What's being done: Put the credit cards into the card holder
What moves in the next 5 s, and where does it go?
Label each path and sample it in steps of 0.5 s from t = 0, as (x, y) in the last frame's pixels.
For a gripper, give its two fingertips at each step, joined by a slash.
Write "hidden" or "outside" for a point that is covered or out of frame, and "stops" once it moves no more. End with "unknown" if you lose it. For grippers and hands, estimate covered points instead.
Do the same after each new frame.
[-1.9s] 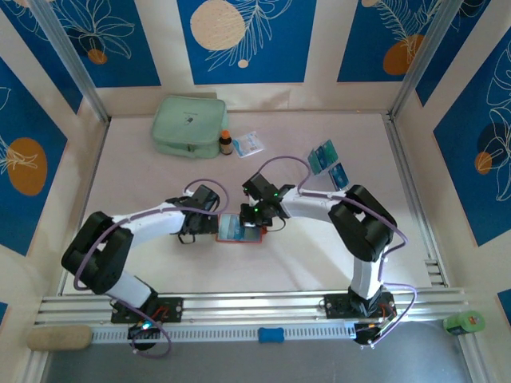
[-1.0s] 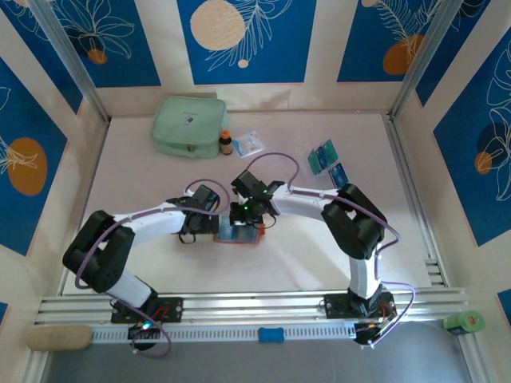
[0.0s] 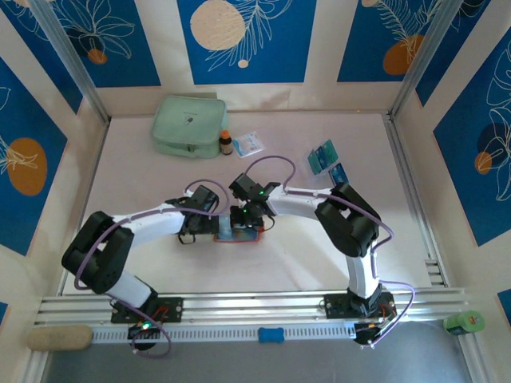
robot's left gripper: (182, 226)/(210, 225) (181, 223)/(209, 221) (181, 221)/(209, 219) (192, 212)/(219, 210) (201, 202)/(228, 201) (208, 205)/(232, 203) (210, 211)/(233, 208) (210, 218)/(233, 215) (212, 220)/(235, 217) (216, 219)/(238, 215) (217, 215)/(239, 211)
robot's right gripper: (236, 228)/(236, 228) (236, 225)/(236, 225) (235, 225)/(235, 225) (247, 221)/(247, 221) (259, 225)/(259, 225) (252, 224)/(253, 224) (255, 229)/(255, 229) stops

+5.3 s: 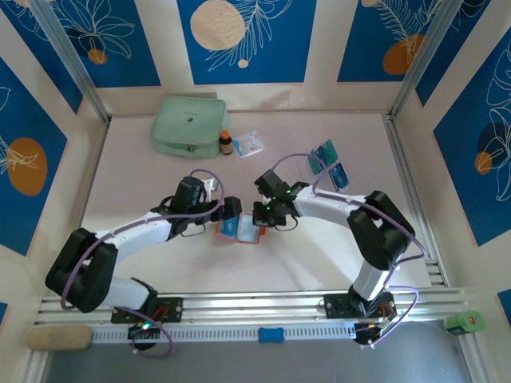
robot's left gripper: (220, 211)/(241, 207) (220, 211)/(241, 206) (221, 211)/(241, 206) (228, 208)/(247, 204) (240, 217)/(260, 214) (242, 223)/(263, 221) (239, 202)/(261, 201) (200, 192)/(223, 185) (197, 211)/(222, 206) (209, 219)/(234, 219) (211, 223)/(237, 226)
robot's right gripper: (258, 223)/(259, 223) (263, 219)/(269, 220) (264, 223)/(265, 223) (260, 217)/(260, 218) (279, 199)/(286, 203) (286, 201)/(294, 206) (273, 209)/(280, 211) (226, 212)/(229, 212) (250, 229)/(250, 229) stops

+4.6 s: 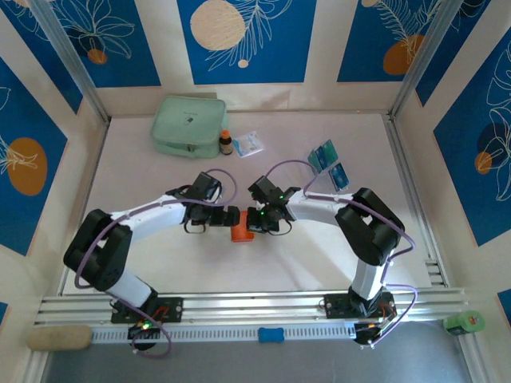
robot's left gripper: (209, 220)/(235, 220) (211, 223)/(237, 226) (212, 222)/(238, 228) (212, 221)/(238, 228) (212, 221)/(238, 228) (212, 221)/(238, 228) (212, 221)/(238, 228) (212, 221)/(238, 228) (212, 221)/(237, 228) (209, 218)/(235, 225) (196, 190)/(225, 192)
robot's right gripper: (251, 229)/(251, 229) (251, 229)/(251, 229) (265, 216)/(266, 216) (257, 218)/(263, 219) (260, 221)/(260, 221) (256, 220)/(256, 220) (251, 222)/(251, 222) (251, 223)/(251, 223) (250, 224)/(251, 224) (247, 222)/(253, 225) (259, 193)/(279, 202)

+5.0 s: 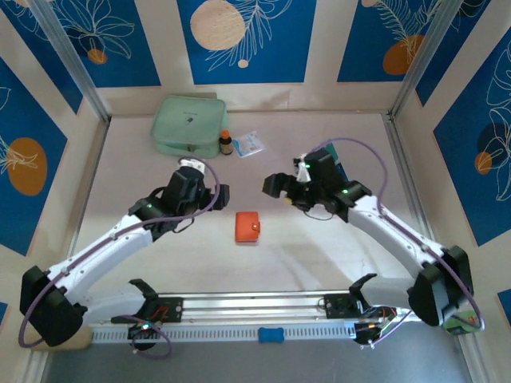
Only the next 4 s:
clear acrylic stand with cards: (323, 173) (323, 173) (323, 173) (322, 173) (313, 174) (296, 173) stops
robot's left gripper: (193, 187)/(222, 189) (163, 172)/(195, 172) (163, 173)/(195, 173) (165, 174)/(196, 174) (165, 174)/(196, 174) (161, 174)/(193, 174) (134, 172)/(166, 168) (137, 184)/(166, 182) (144, 183)/(173, 182)
robot's right gripper: (265, 189)/(285, 198) (311, 174)/(334, 185) (368, 173)/(381, 197) (360, 186)/(360, 186) (324, 180)/(324, 180) (318, 176)/(318, 176) (348, 165)/(366, 183) (343, 176)/(368, 185) (333, 180)/(360, 183)

